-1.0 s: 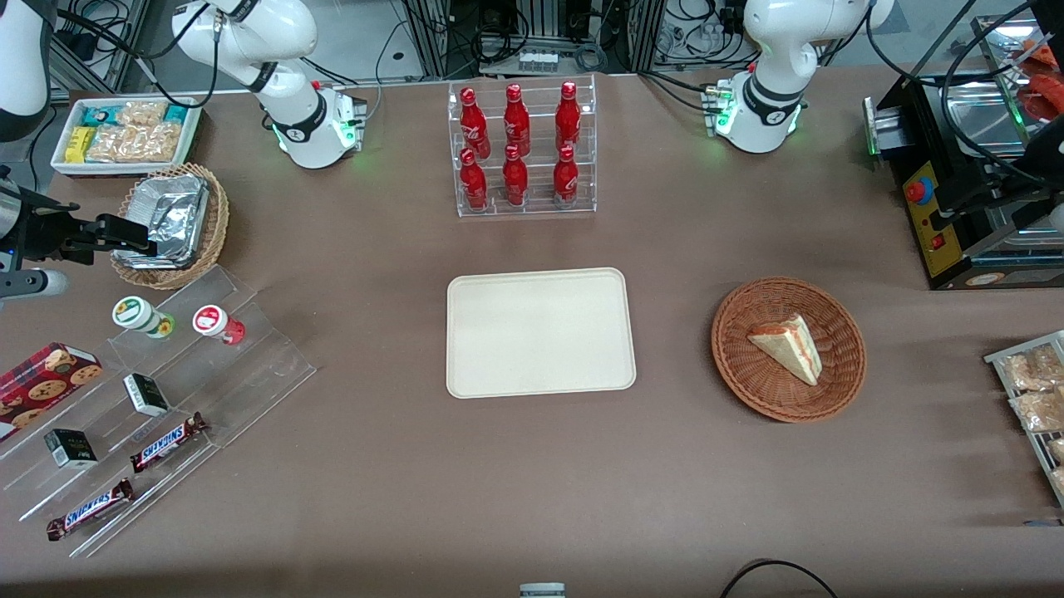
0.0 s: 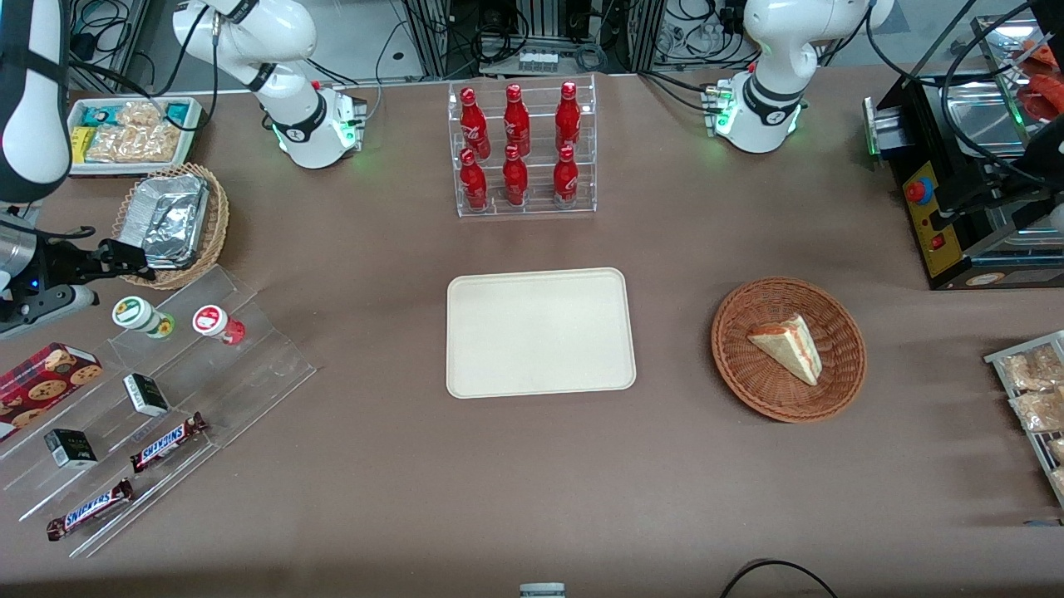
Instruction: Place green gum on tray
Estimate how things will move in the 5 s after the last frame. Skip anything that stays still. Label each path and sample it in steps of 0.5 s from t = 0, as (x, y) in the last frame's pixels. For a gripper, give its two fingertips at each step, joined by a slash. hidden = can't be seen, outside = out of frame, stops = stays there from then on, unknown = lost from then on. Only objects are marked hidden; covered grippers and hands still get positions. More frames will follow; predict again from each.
green gum bottle with white lid: (143, 316) (143, 316) (143, 316) (143, 316) (161, 316) (241, 317) (319, 317) hidden hidden hidden hidden
gripper: (101, 299)/(152, 276) (98, 321)/(144, 288) (103, 323)/(148, 291) (125, 324)/(153, 304) (127, 324)/(154, 305) (180, 328)/(209, 311) (299, 316)/(330, 304) (411, 312)/(441, 308) (491, 312)/(520, 312) (523, 312)/(550, 313) (526, 317)/(552, 317)

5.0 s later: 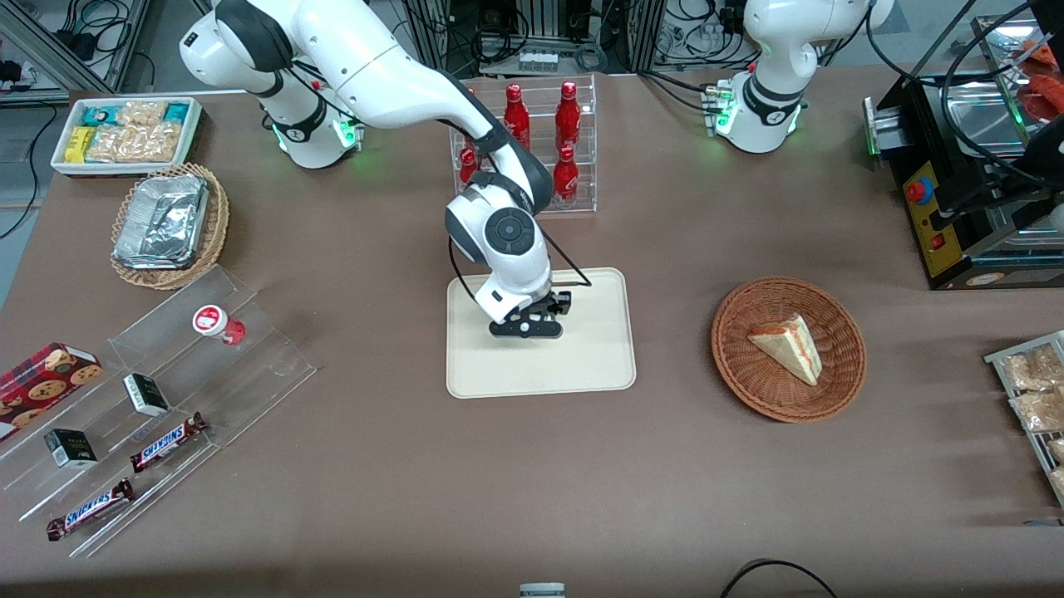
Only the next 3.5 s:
gripper: (526, 317)/(552, 317) (516, 320)/(559, 319) (517, 321)/(560, 319) (510, 319)/(555, 316) (471, 313)/(519, 305) (424, 329)/(473, 317) (360, 345)/(411, 335) (251, 358)/(303, 354)

